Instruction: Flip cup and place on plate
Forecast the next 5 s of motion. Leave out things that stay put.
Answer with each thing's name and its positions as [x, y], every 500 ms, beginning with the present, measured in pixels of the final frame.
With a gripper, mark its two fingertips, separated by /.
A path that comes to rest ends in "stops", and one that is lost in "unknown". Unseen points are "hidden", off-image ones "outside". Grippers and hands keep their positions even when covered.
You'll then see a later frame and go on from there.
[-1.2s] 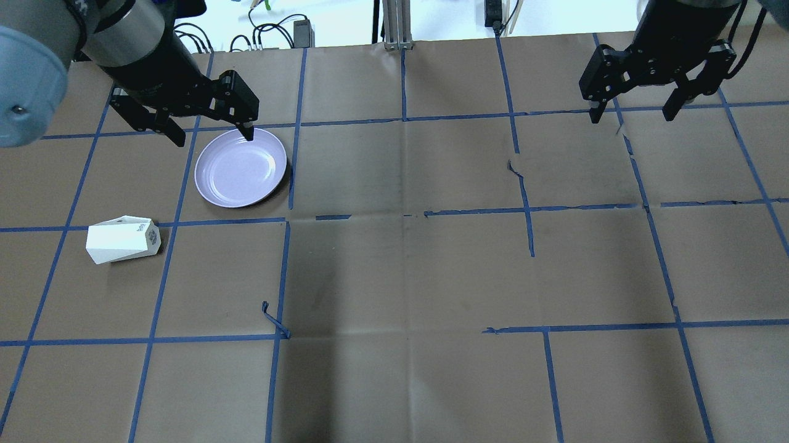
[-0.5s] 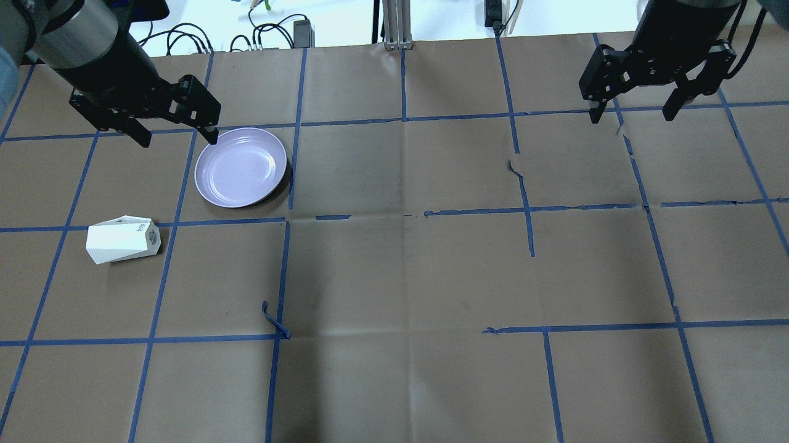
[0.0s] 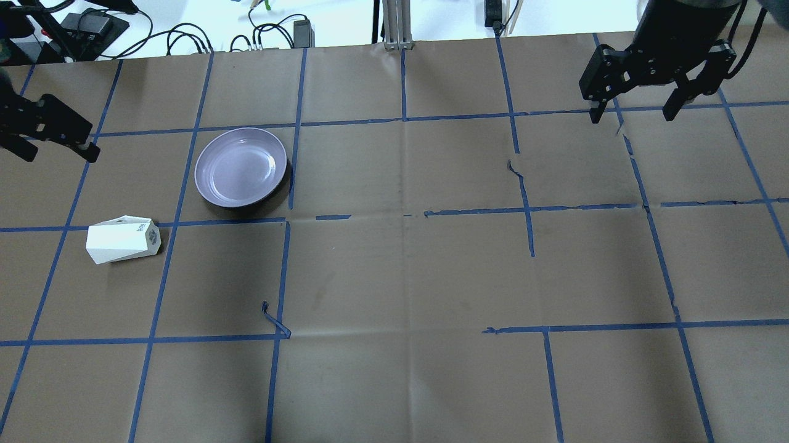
white faceted cup: [123, 240] [123, 240] [123, 240] [123, 240] [123, 240] [123, 239] [133, 213] [143, 187] [161, 159] [205, 149] [220, 151]
robot's left gripper: [36, 155]/[95, 156] outside/[3, 187] outside [37, 232]/[47, 227] [75, 237]/[77, 231] [94, 235]/[94, 232] [97, 229]/[97, 229] [93, 192]/[93, 192] [158, 150]/[159, 150] [217, 141]/[219, 141] [234, 146]/[236, 147]

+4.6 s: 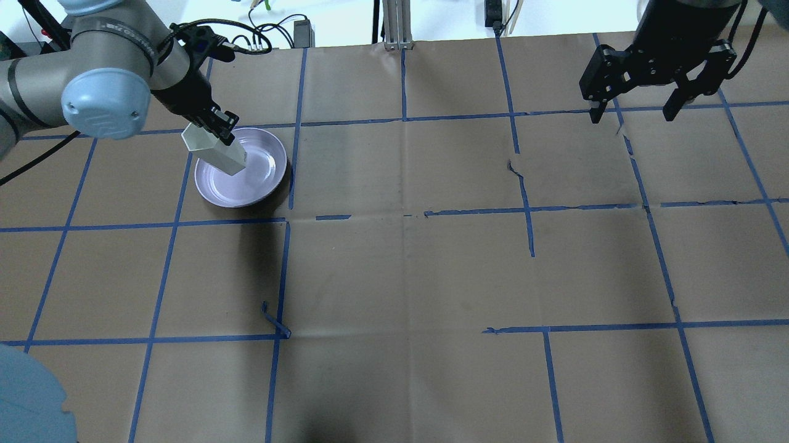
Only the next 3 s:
white faceted cup: [215, 148] [221, 152] [225, 155] [229, 157] stops
robot's left gripper: [225, 141]/[227, 142] [235, 148]/[237, 148] [241, 157]/[244, 158] [228, 152]/[257, 163] [212, 132]/[261, 136] [217, 113]/[276, 114] [204, 116]/[267, 117]

